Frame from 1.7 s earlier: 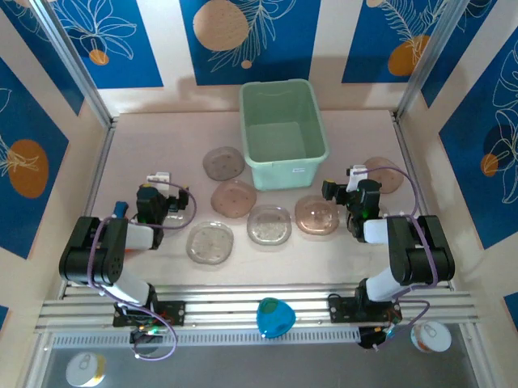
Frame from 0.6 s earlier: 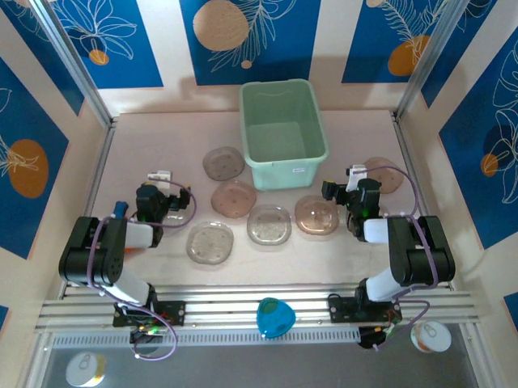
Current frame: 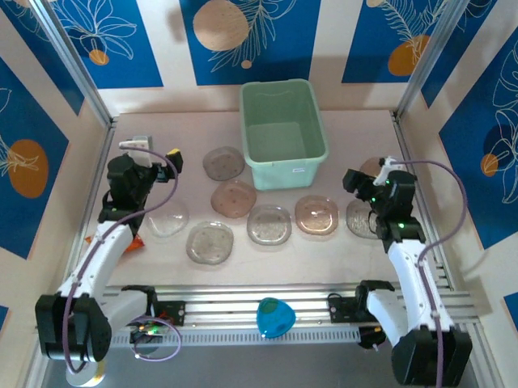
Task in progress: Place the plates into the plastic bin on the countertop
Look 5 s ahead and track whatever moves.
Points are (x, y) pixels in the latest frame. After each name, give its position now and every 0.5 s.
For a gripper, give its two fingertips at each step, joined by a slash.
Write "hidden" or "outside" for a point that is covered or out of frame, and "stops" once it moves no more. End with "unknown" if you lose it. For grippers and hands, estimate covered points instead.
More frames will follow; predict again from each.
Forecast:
grey translucent plate: (367, 218) (367, 218) (367, 218) (367, 218) (367, 218) (367, 218) (366, 214) (376, 192) (349, 133) (319, 98) (308, 100)
robot's left gripper: (146, 151)/(176, 151) (167, 172)/(192, 165) (180, 167)/(205, 161) (185, 165)/(209, 159) (185, 164)/(210, 158) (189, 165)/(214, 161) (189, 167)/(215, 163) (192, 161)/(218, 158) (220, 142)/(245, 140) (235, 146)/(254, 146) (248, 156)/(258, 156)
robot's right gripper: (351, 172)/(375, 178) (371, 202)/(379, 218) (374, 210)/(377, 225) (365, 236)/(367, 250) (367, 237)/(368, 249) (371, 235)/(372, 244) (374, 233)/(374, 234) (384, 214)/(385, 215) (363, 150)/(363, 150) (331, 116)/(332, 117) (316, 119)/(316, 120)

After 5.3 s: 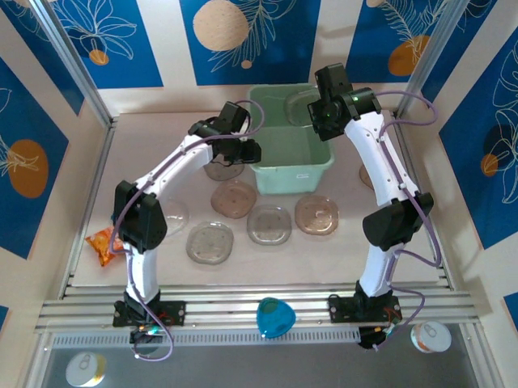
grey translucent plate: (308, 107) (302, 106) (287, 115) (284, 126) (284, 133) (283, 138) (284, 142) (285, 143) (285, 143) (284, 140) (284, 138)
robot's left gripper: (252, 160)/(259, 159) (251, 164)/(265, 163) (229, 144)/(251, 143) (213, 148)/(234, 146) (206, 153)/(228, 152) (204, 158)/(226, 157) (202, 162)/(224, 161) (201, 166)/(223, 165) (201, 168)/(223, 168) stops
robot's right gripper: (318, 124)/(318, 124) (311, 122)/(311, 123) (295, 127)/(296, 128) (292, 137)/(292, 138) (290, 144)/(290, 144) (289, 148)/(289, 148) (290, 151)/(291, 151) (289, 153)/(289, 154) (289, 154)/(289, 154) (290, 148)/(290, 148) (289, 148)/(289, 149)

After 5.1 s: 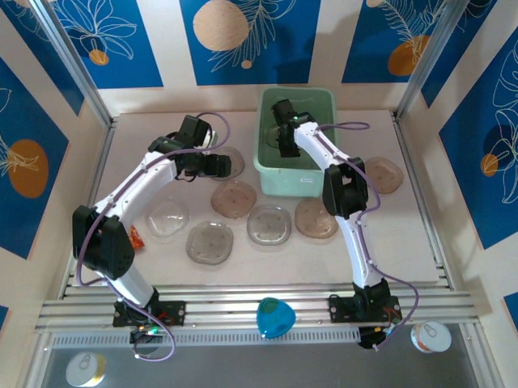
pink translucent plate: (316, 218) (316, 218) (316, 218) (316, 218) (316, 218) (316, 218) (316, 219) (316, 220) (314, 222) (323, 226) (344, 217)
robot's left gripper: (203, 170)/(225, 170) (201, 167)/(224, 167) (202, 162)/(225, 162) (202, 165)/(225, 164) (202, 168)/(225, 166) (200, 170)/(224, 168) (198, 176)/(222, 174) (196, 178)/(220, 176) (195, 178)/(220, 176) (196, 177)/(220, 175) (205, 168)/(228, 166)
robot's right gripper: (288, 148)/(288, 149) (288, 132)/(290, 147) (302, 99)/(309, 117) (357, 185)/(363, 198) (342, 235)/(346, 246) (330, 235)/(334, 246) (322, 235)/(326, 246) (320, 237)/(323, 246) (322, 240)/(323, 242) (331, 246)/(331, 246) (363, 247)/(363, 248)

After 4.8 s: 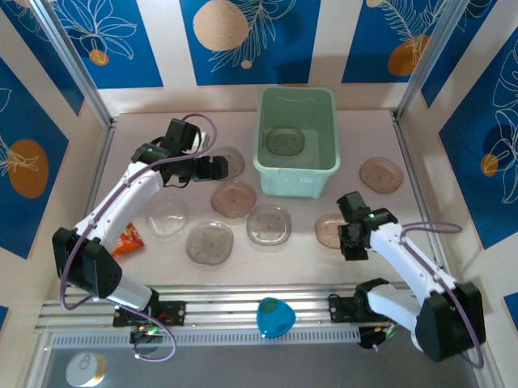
green plastic bin: (296, 141) (296, 141) (296, 141) (299, 142) (313, 148) (326, 159) (332, 165) stops
grey translucent plate: (285, 141) (285, 141) (285, 141) (287, 142) (296, 148) (308, 158) (312, 163) stops
pink translucent plate: (336, 231) (355, 196) (374, 160) (390, 132) (391, 132) (389, 131) (378, 124) (347, 128) (324, 143) (315, 155) (311, 160)
robot's left gripper: (199, 174)/(223, 171) (218, 159)/(241, 158) (241, 150)/(262, 151) (258, 148)/(267, 148) (276, 157)/(281, 157) (288, 169)/(293, 168) (287, 182)/(300, 180) (263, 157)/(286, 154) (220, 131)/(243, 129) (219, 138)/(240, 136) (217, 148)/(238, 146)
robot's right gripper: (347, 248)/(347, 249) (386, 233)/(386, 234) (409, 170)/(409, 170) (396, 153)/(396, 153) (398, 157)/(398, 157) (396, 155)/(396, 155) (389, 150)/(389, 151) (352, 145)/(352, 145) (334, 158)/(334, 159) (324, 164)/(324, 165) (319, 167)/(319, 167)

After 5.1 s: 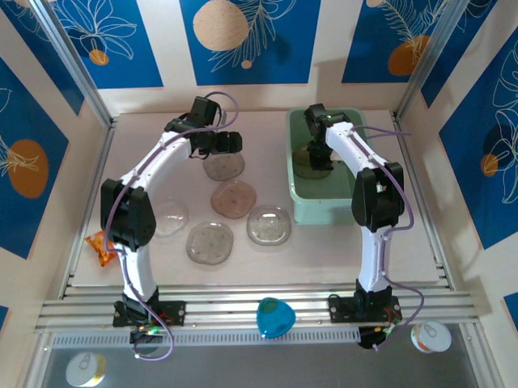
robot's left gripper: (217, 148)/(238, 146) (213, 149)/(234, 147) (213, 148)/(234, 146) (227, 152)/(249, 151) (231, 154)/(254, 154) (231, 156)/(253, 156) (230, 159)/(252, 159) (228, 158)/(249, 157) (227, 158)/(248, 158) stops
robot's right gripper: (319, 166)/(319, 167) (317, 158)/(319, 169) (323, 133)/(330, 151) (380, 158)/(384, 175) (401, 170)/(403, 186) (400, 173)/(405, 187) (385, 182)/(392, 196) (378, 193)/(382, 204) (379, 195)/(381, 203) (385, 197)/(385, 199) (388, 190)/(390, 202)

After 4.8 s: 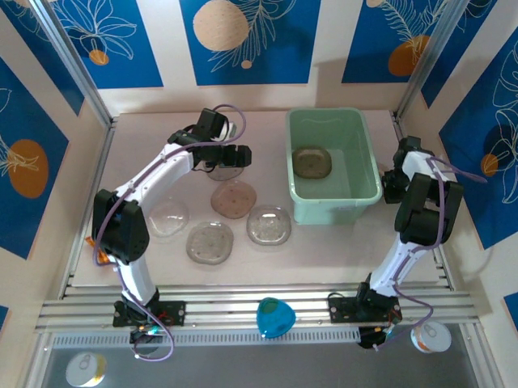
pink translucent plate: (373, 177) (373, 176) (376, 174) (379, 172) (382, 170) (403, 162) (388, 129) (346, 132) (333, 135) (328, 136) (322, 137)
robot's left gripper: (225, 161)/(247, 160) (225, 162)/(247, 161) (225, 163)/(247, 161) (225, 164)/(247, 162) (225, 158)/(247, 156) (225, 153)/(248, 152) (252, 132)/(275, 133) (266, 135)/(288, 135) (276, 133)/(296, 131) (288, 138)/(306, 134) (295, 139)/(303, 136)
robot's right gripper: (388, 193)/(389, 200) (384, 187)/(387, 199) (376, 192)/(379, 203) (379, 193)/(379, 193) (391, 184)/(391, 185) (413, 182)/(413, 182) (409, 148)/(409, 148) (354, 152)/(354, 153) (347, 155)/(347, 156) (342, 155)/(342, 156) (338, 157)/(338, 158)

